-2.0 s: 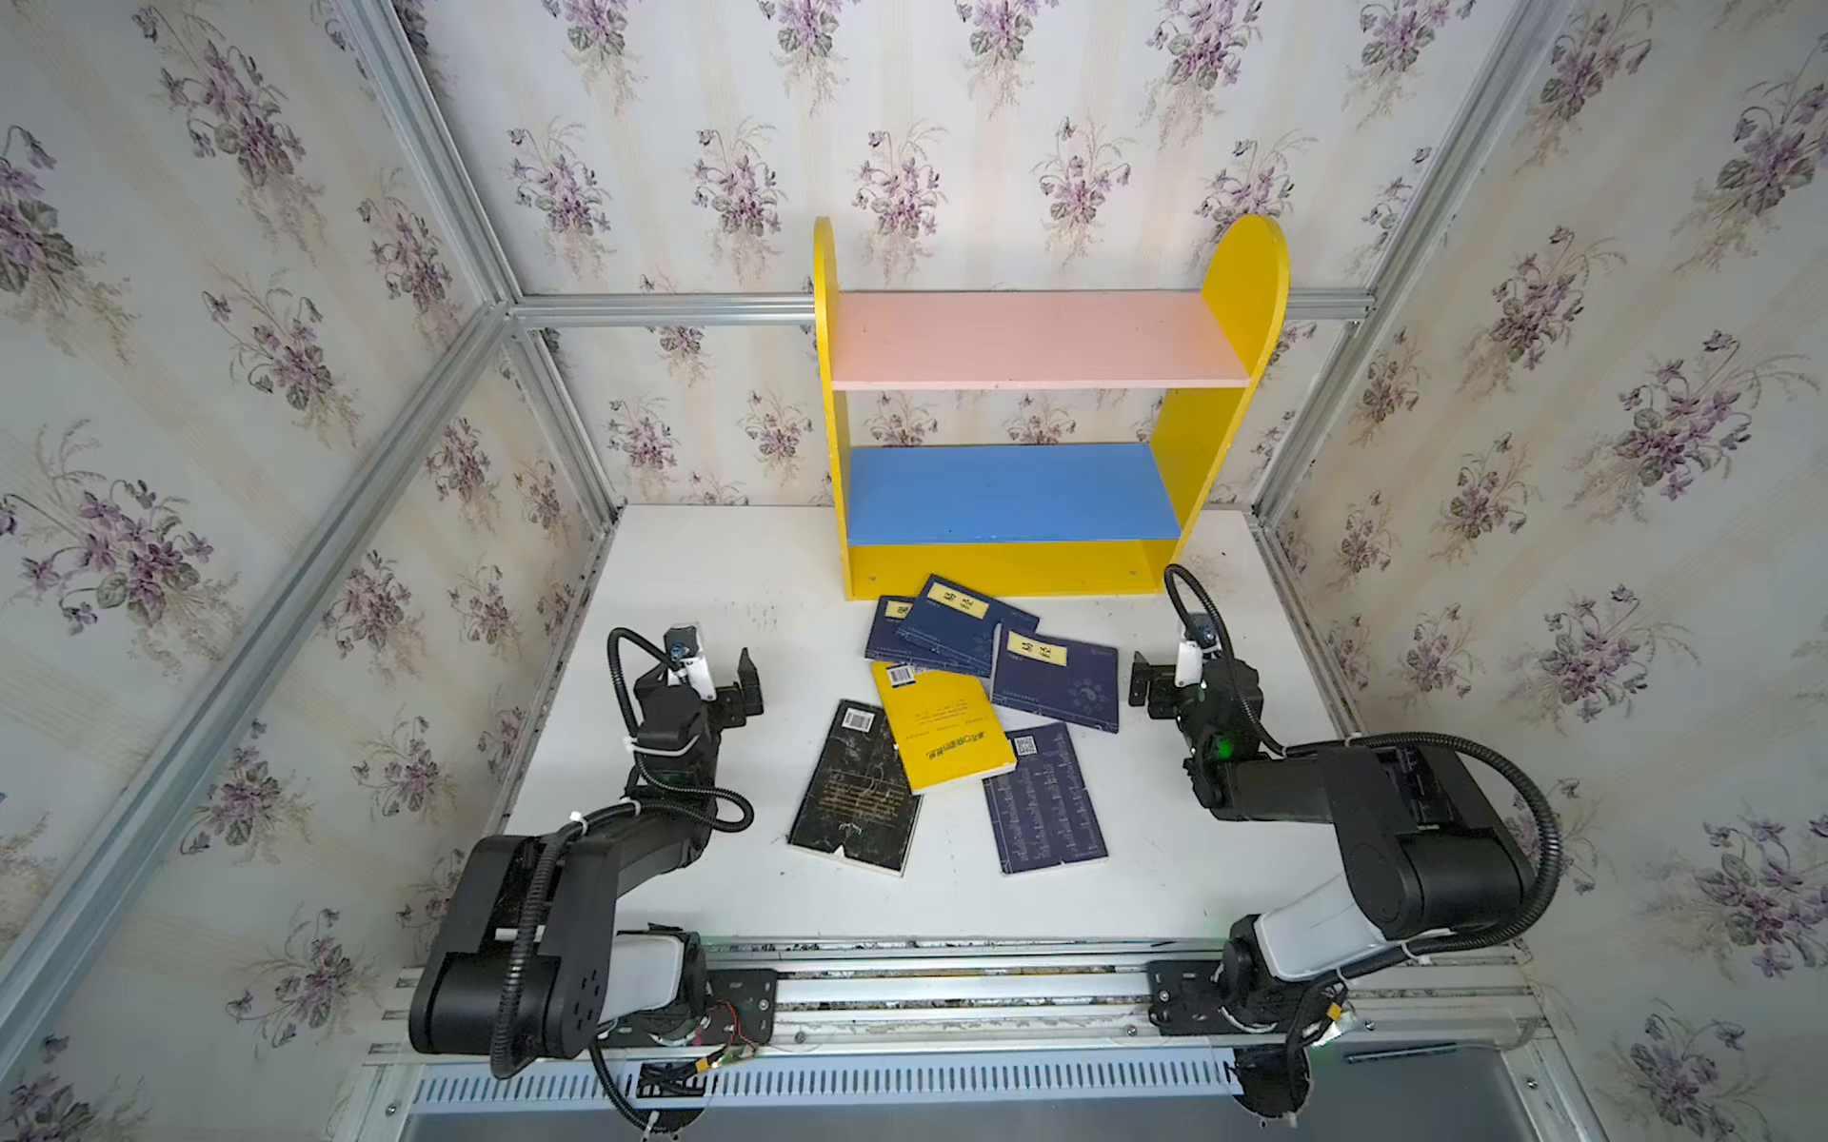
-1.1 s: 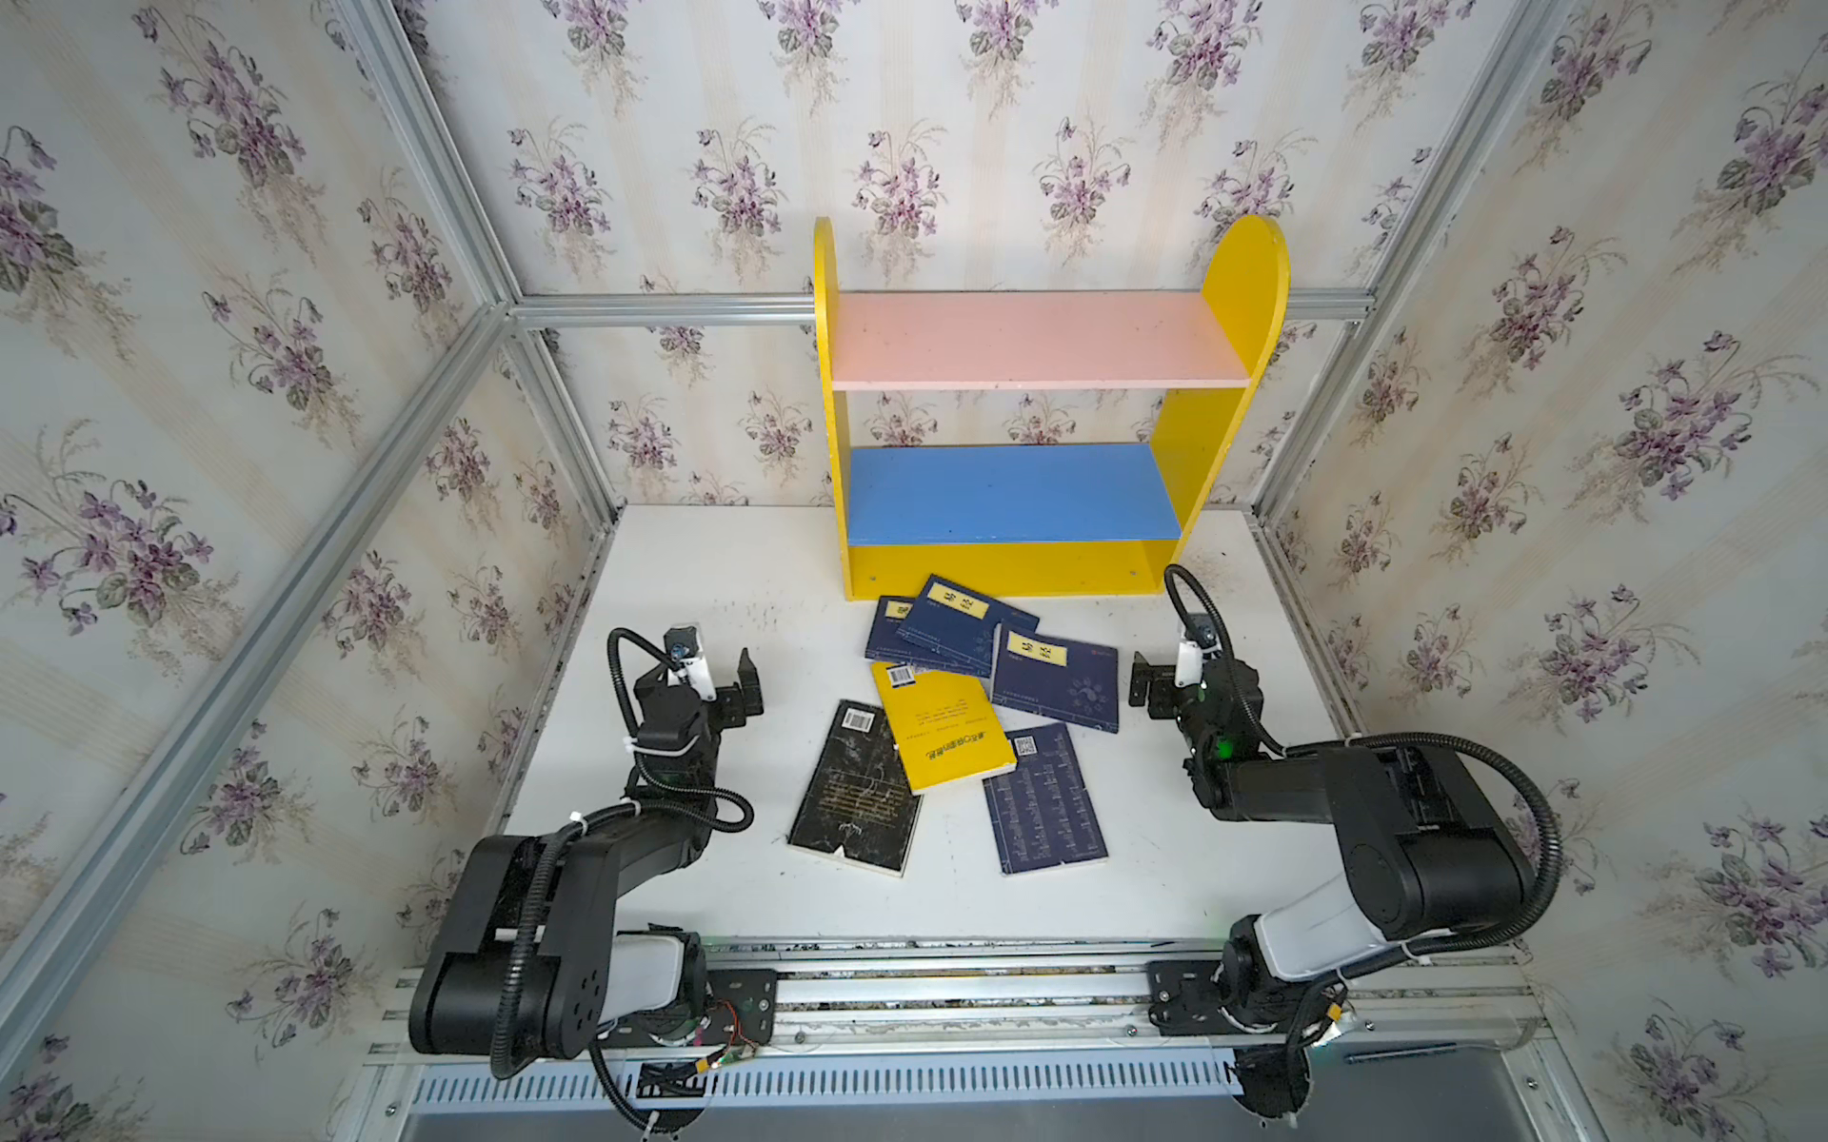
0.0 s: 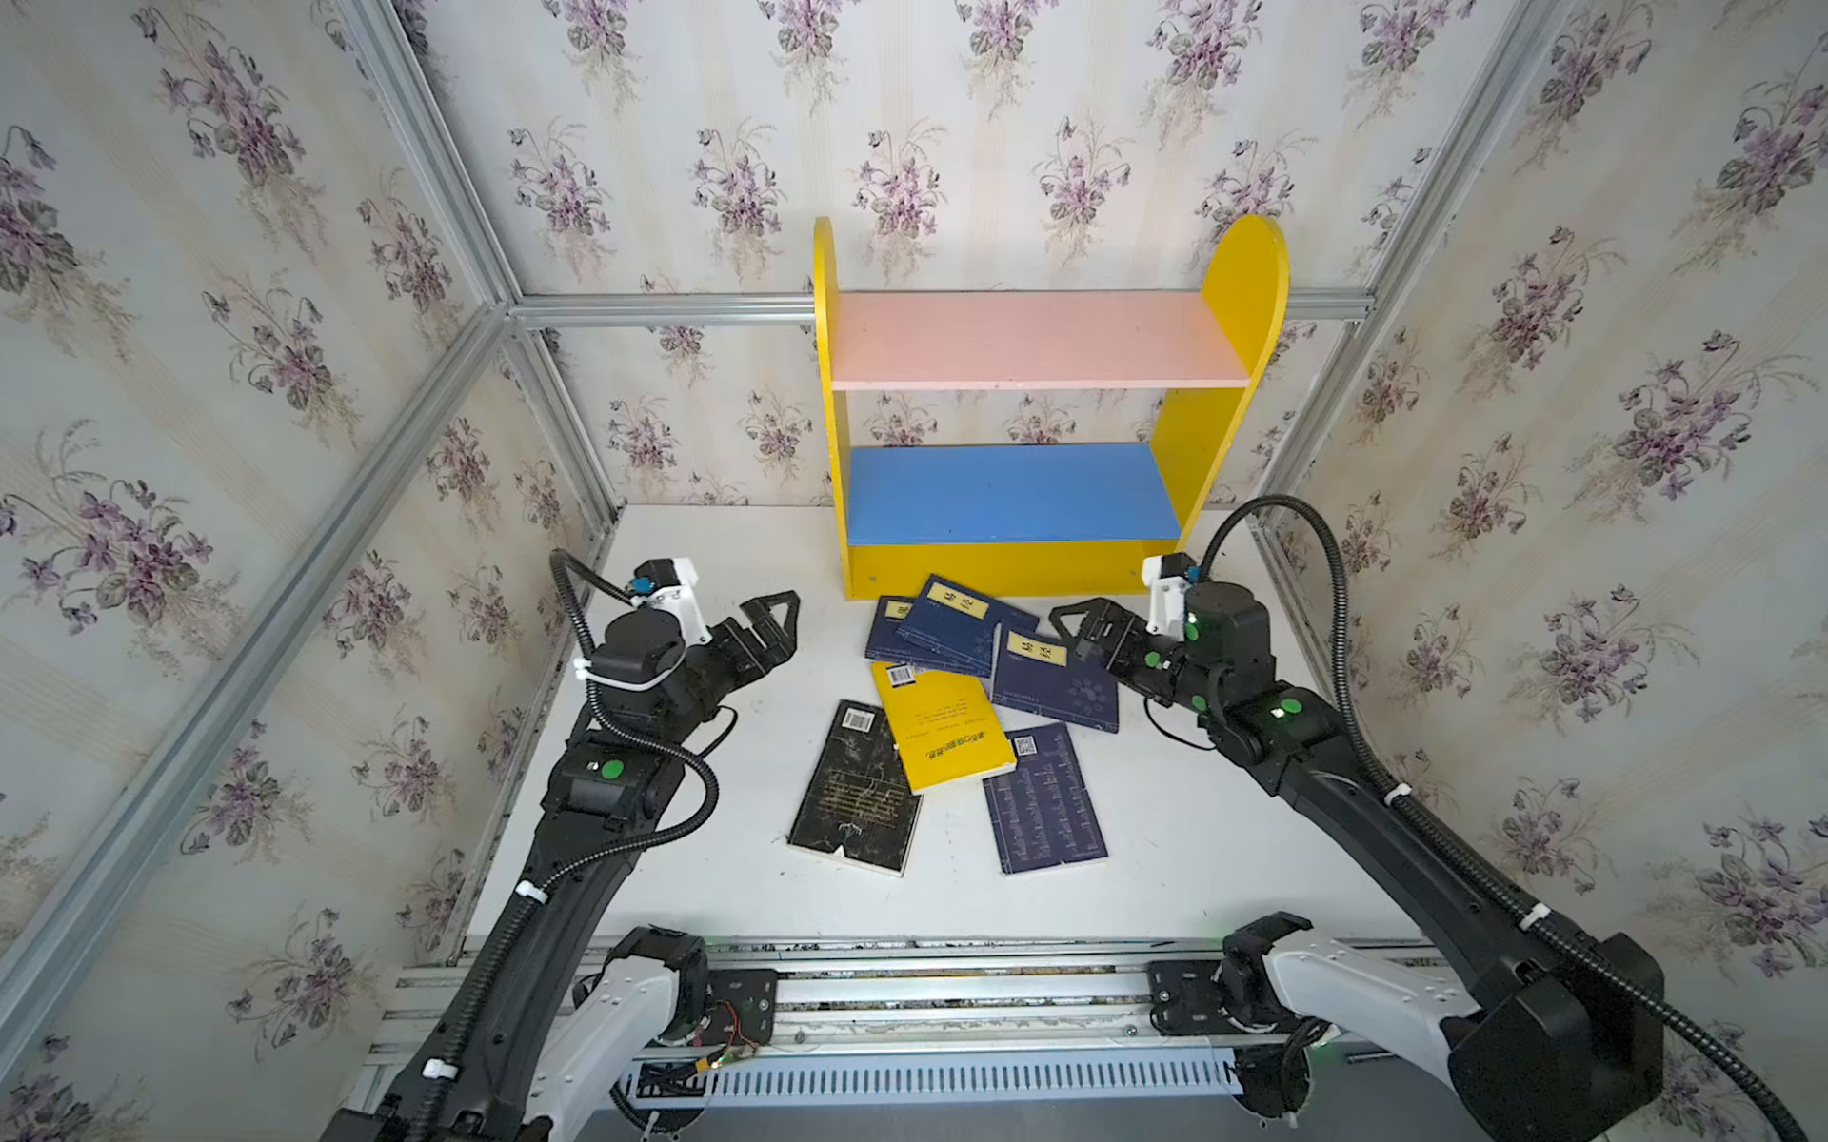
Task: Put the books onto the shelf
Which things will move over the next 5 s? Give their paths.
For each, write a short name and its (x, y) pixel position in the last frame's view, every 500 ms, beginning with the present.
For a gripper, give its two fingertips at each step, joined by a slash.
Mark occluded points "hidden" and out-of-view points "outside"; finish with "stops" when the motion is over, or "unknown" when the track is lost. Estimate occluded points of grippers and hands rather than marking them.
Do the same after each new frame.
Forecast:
dark blue book with yellow label: (1054, 679) (1054, 679) (1054, 679) (1054, 679) (1054, 679) (1057, 673) (1067, 653) (1044, 607) (1022, 567) (1020, 548) (1010, 541)
robot's left gripper: (743, 627)/(797, 597) (782, 636)/(829, 604) (828, 658)/(878, 636) (910, 683)/(963, 666) (981, 699)/(1037, 687) (1001, 701)/(1027, 692) (1029, 671)/(1035, 669) (1000, 625)/(1005, 623) (964, 589)/(968, 586) (965, 584)/(968, 581) (959, 575)/(962, 572)
robot's right gripper: (1053, 613)/(1099, 642) (961, 631)/(1006, 659) (994, 612)/(1035, 648) (1110, 651)/(1166, 695) (1086, 689)/(1135, 723) (1069, 691)/(1110, 720) (1070, 677)/(1107, 706) (1104, 616)/(1125, 653) (1105, 588)/(1097, 619) (1078, 584)/(1070, 604) (1069, 581)/(1064, 591)

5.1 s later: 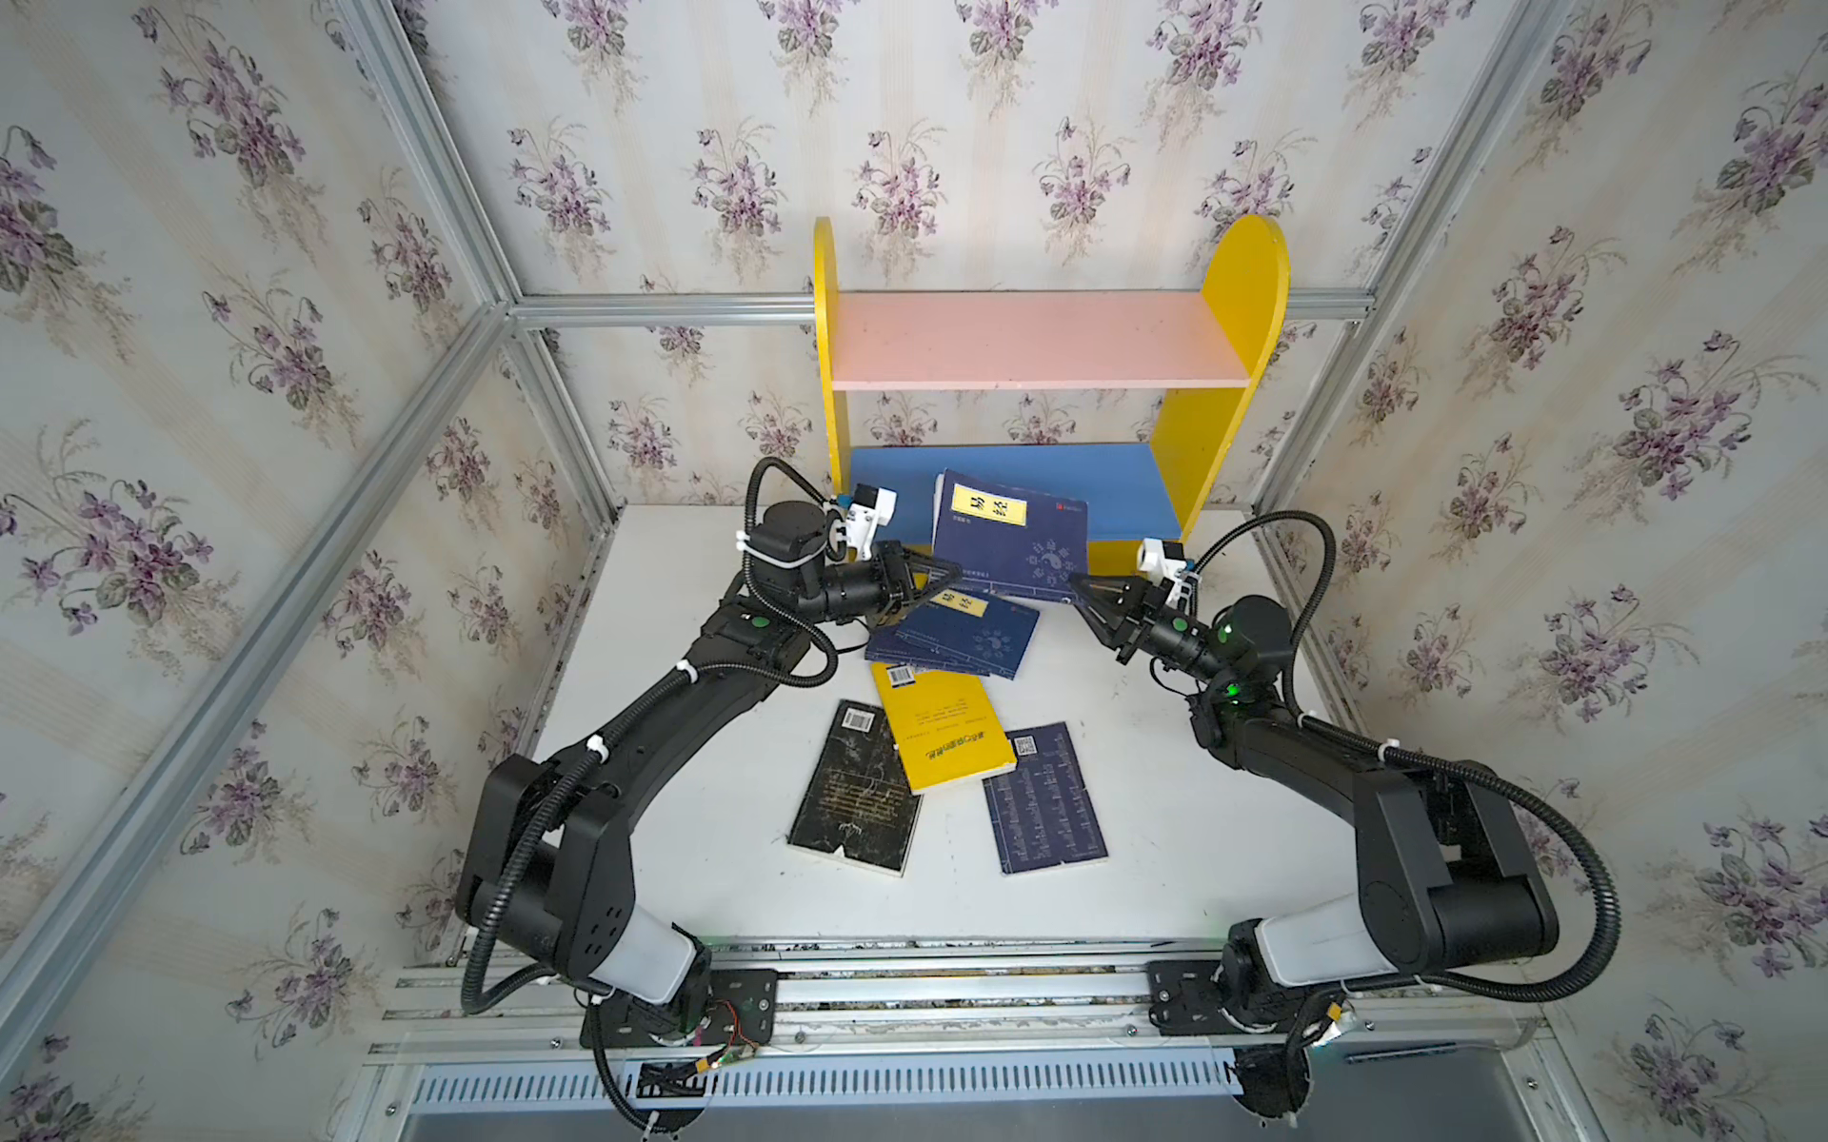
dark blue book with yellow label: (1008, 540) (1000, 537) (959, 527) (935, 503) (916, 489) stops
robot's left gripper: (958, 575)/(961, 571) (931, 567)/(944, 551) (801, 588)/(829, 553) (781, 607)/(820, 571) (771, 604)/(812, 565) (778, 600)/(818, 558) (810, 587)/(850, 545) (832, 580)/(866, 532) stops
robot's right gripper: (1069, 581)/(1065, 589) (1062, 571)/(1060, 575) (1018, 545)/(1019, 550) (981, 502)/(982, 506) (967, 504)/(969, 509) stops

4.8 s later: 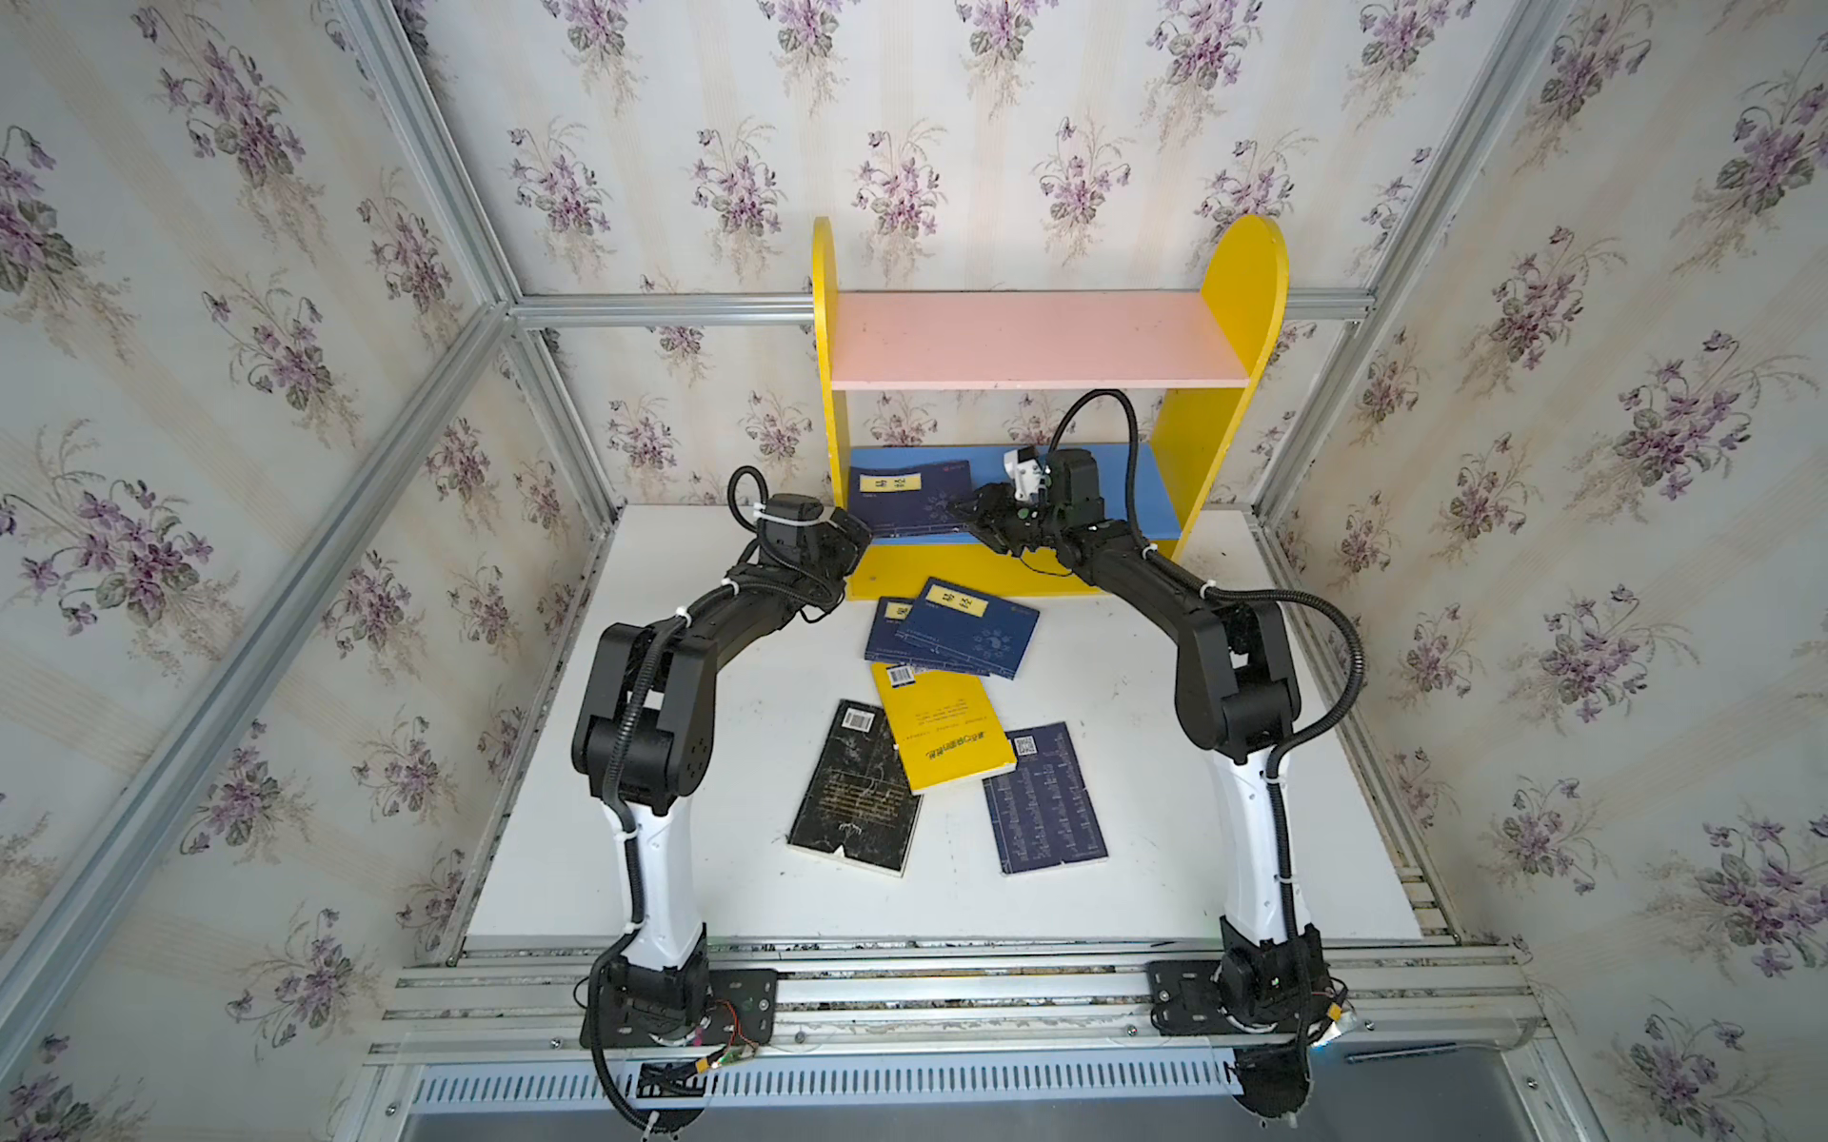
robot's left gripper: (842, 580)/(870, 529) (841, 581)/(868, 529) (843, 558)/(874, 509) (839, 580)/(876, 536) (830, 595)/(868, 552) (820, 600)/(857, 556) (818, 607)/(855, 563) (822, 612)/(862, 573) (871, 619)/(916, 591) (891, 633)/(937, 606) (900, 638)/(945, 610)
robot's right gripper: (949, 506)/(962, 521) (970, 515)/(983, 524) (963, 521)/(974, 526) (963, 516)/(985, 526) (958, 520)/(974, 527) (956, 518)/(974, 525) (955, 516)/(980, 525) (998, 541)/(1029, 550) (1018, 636)/(1050, 658) (1009, 647)/(1031, 673) (1003, 645)/(1013, 660)

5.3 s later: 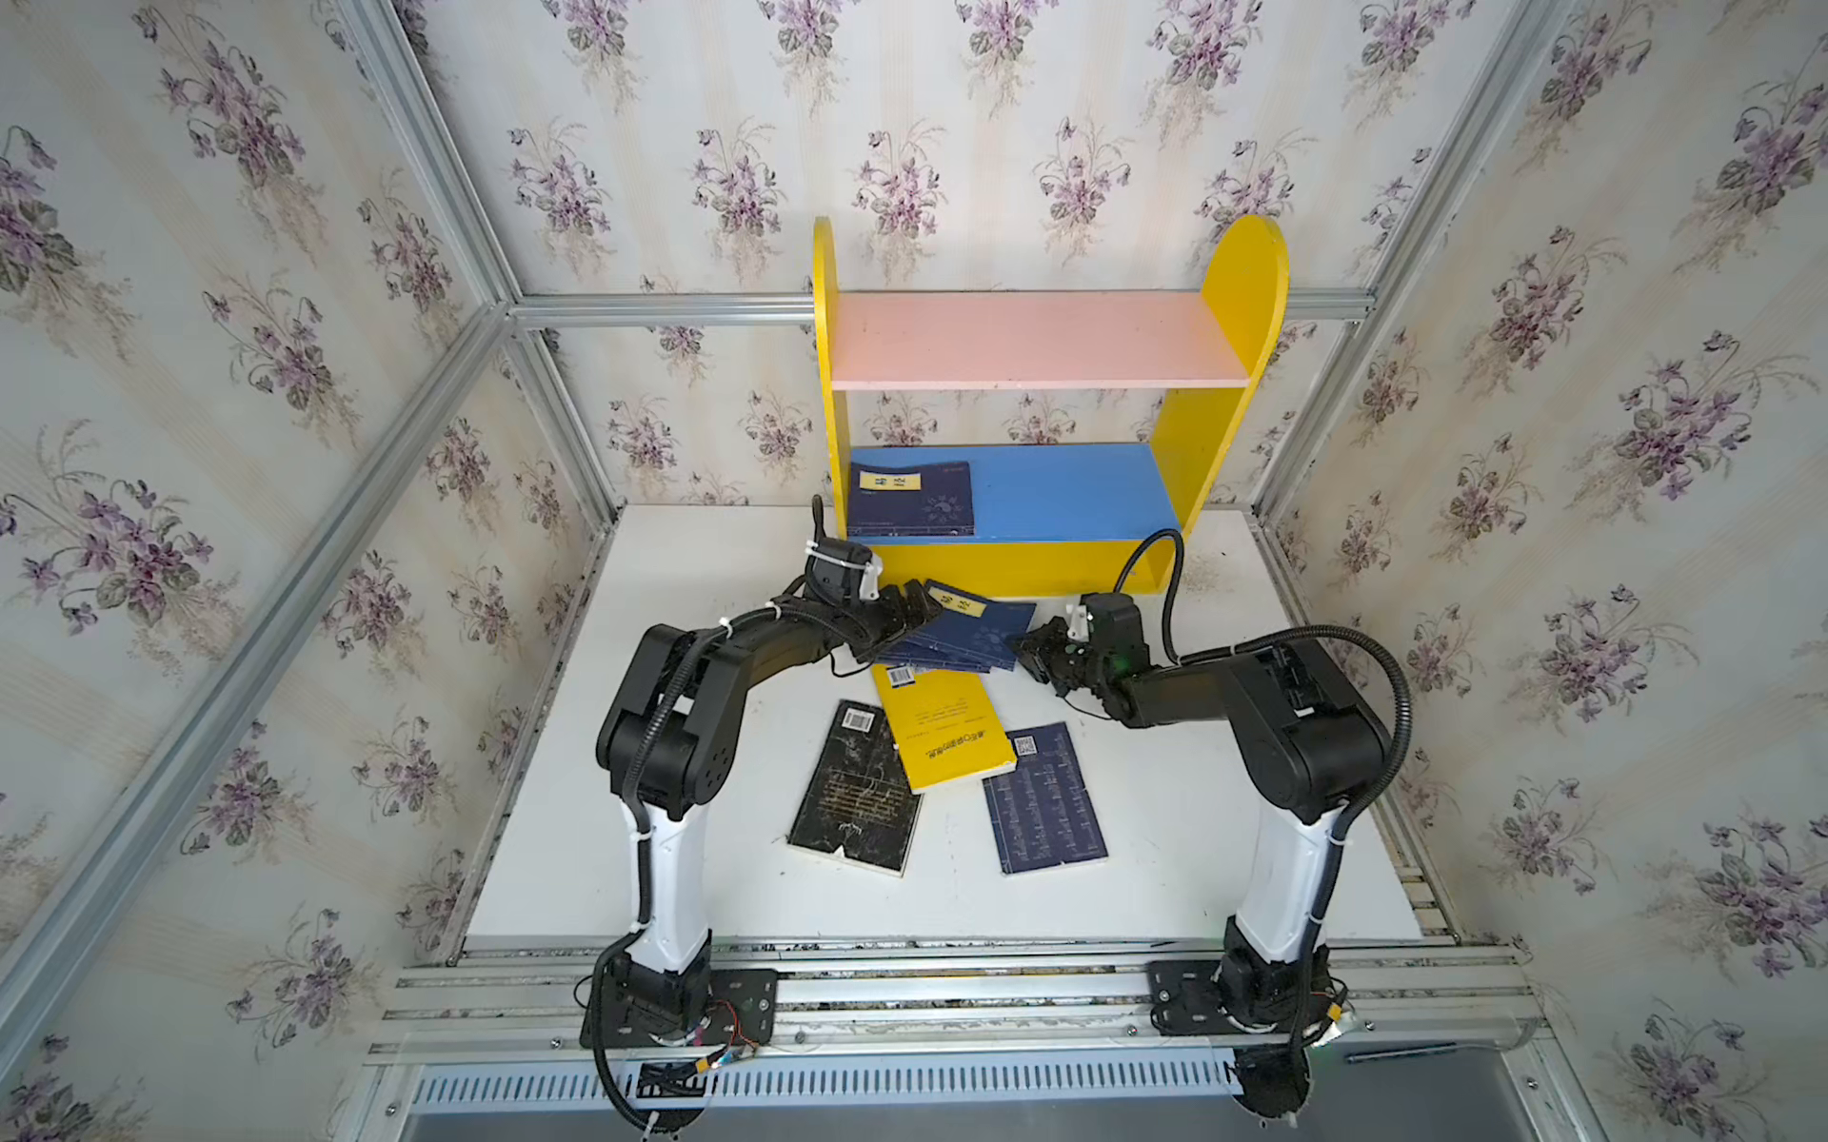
blue book with yellow label: (965, 625) (994, 605) (1005, 572) (993, 545) (981, 524) (974, 494) (972, 494) (969, 489) (967, 482) (956, 476) (920, 480)
robot's left gripper: (898, 638)/(944, 611) (862, 632)/(907, 600) (896, 598)/(925, 564) (919, 580)/(930, 560) (925, 547)/(927, 542) (920, 517)/(922, 513) (921, 520)/(922, 515) (927, 506)/(929, 502) (917, 514)/(929, 487) (808, 556)/(844, 516) (789, 575)/(829, 535)
robot's right gripper: (1006, 643)/(1008, 647) (1040, 611)/(1043, 616) (1059, 595)/(1062, 599) (1042, 556)/(1044, 560) (1031, 544)/(1034, 552) (1038, 540)/(1040, 557) (1031, 528)/(1030, 542) (1025, 515)/(1024, 526) (1021, 512)/(1020, 517) (998, 492)/(999, 497) (958, 489)/(960, 493)

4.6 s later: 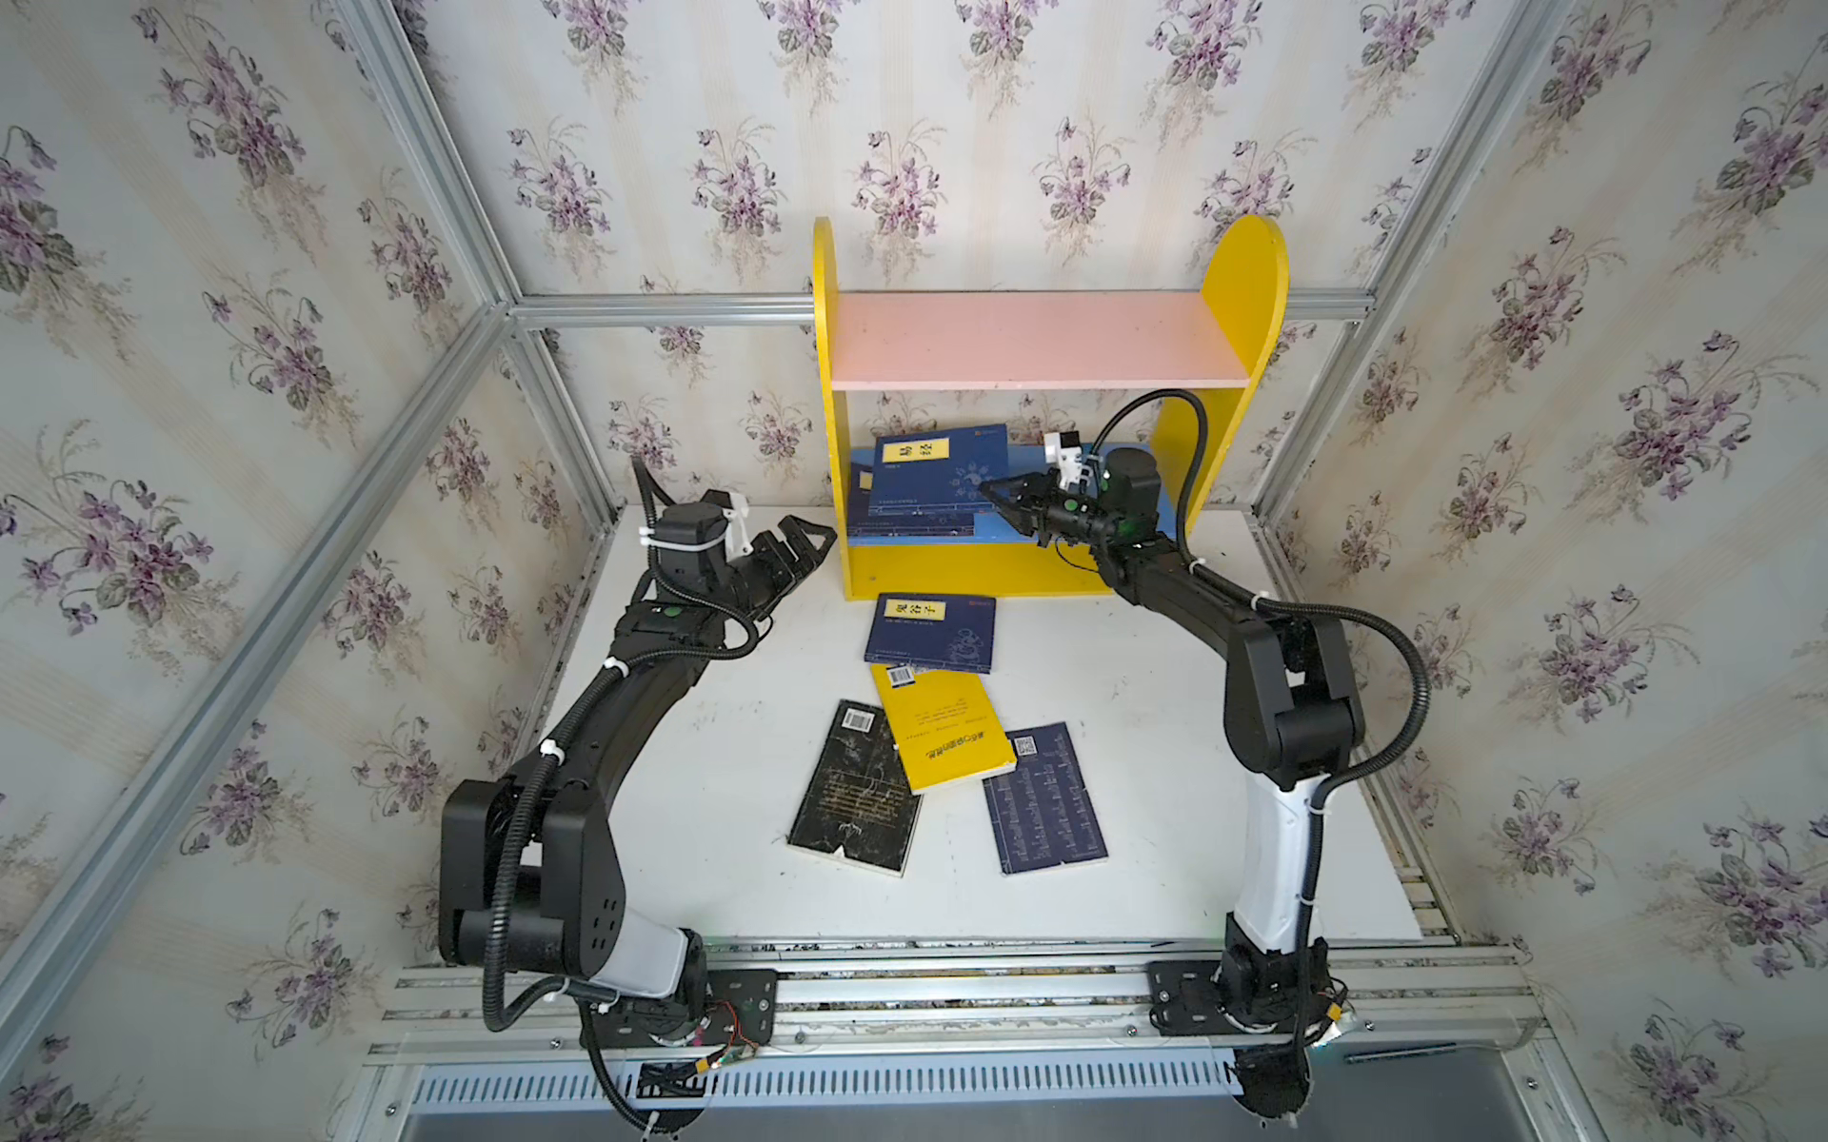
robot's left gripper: (794, 574)/(833, 534) (791, 574)/(831, 534) (803, 571)/(842, 531) (813, 569)/(850, 528) (823, 555)/(859, 513) (836, 551)/(873, 508) (834, 568)/(868, 521) (834, 572)/(866, 524) (834, 572)/(867, 524) (835, 571)/(868, 523) (834, 539)/(874, 498)
robot's right gripper: (982, 488)/(983, 492) (951, 494)/(953, 498) (948, 499)/(950, 503) (948, 492)/(949, 496) (945, 495)/(947, 499) (945, 497)/(946, 501) (945, 501)/(947, 505) (956, 504)/(966, 514) (964, 499)/(971, 505) stops

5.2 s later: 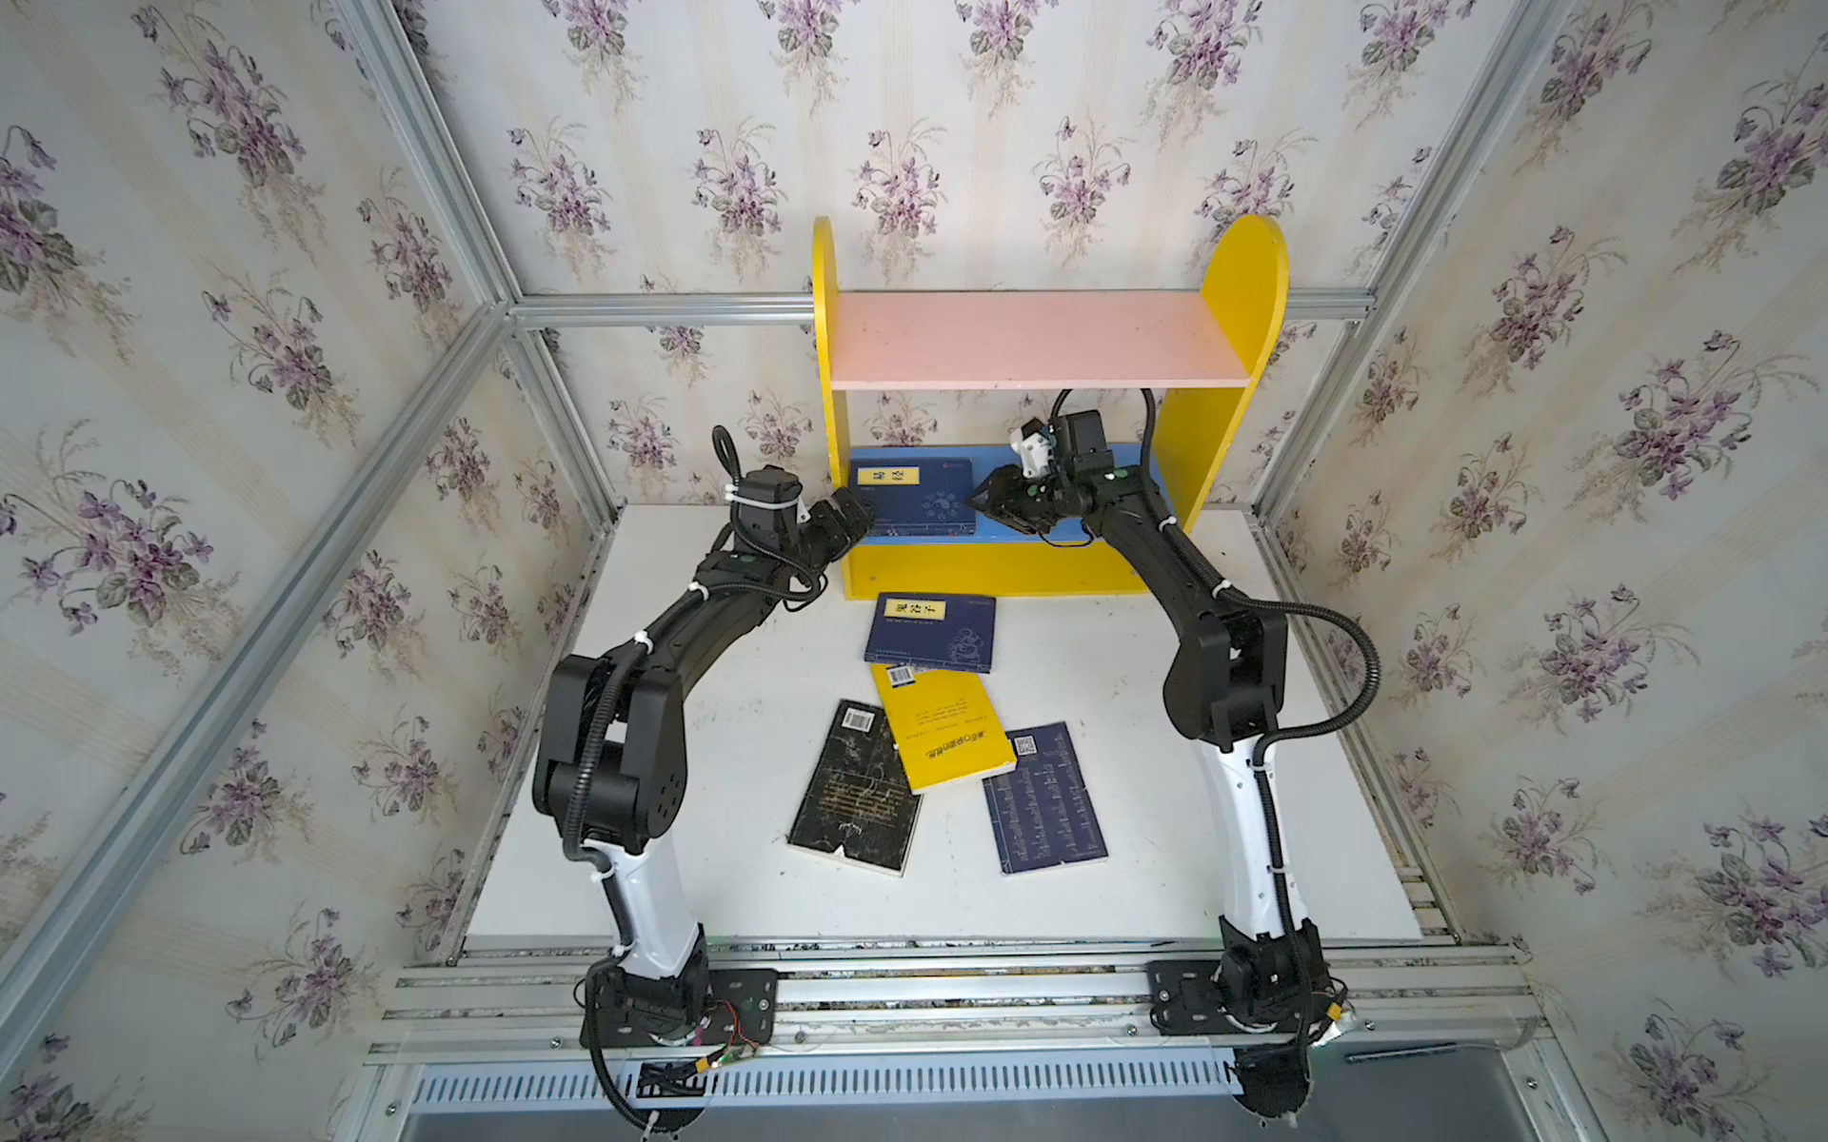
dark blue book with yellow label: (931, 631) (931, 631) (931, 631) (937, 628) (937, 622) (968, 602) (983, 560) (972, 537) (966, 513) (961, 494) (957, 494)
robot's left gripper: (836, 547)/(877, 508) (844, 611)/(889, 579) (864, 654)/(909, 623) (878, 664)/(924, 635) (877, 660)/(923, 631) (879, 627)/(917, 594) (908, 599)/(931, 573) (927, 564)/(932, 556) (921, 535)/(923, 532) (922, 522)/(924, 519) (859, 541)/(886, 507)
robot's right gripper: (968, 498)/(987, 509) (988, 543)/(1015, 559) (991, 633)/(1019, 657) (973, 636)/(992, 658) (980, 632)/(983, 636) (1017, 608)/(1021, 612) (1039, 571)/(1042, 575) (1027, 545)/(1028, 549) (1023, 528)/(1024, 546) (1015, 521)/(1015, 525) (1010, 497)/(1010, 502)

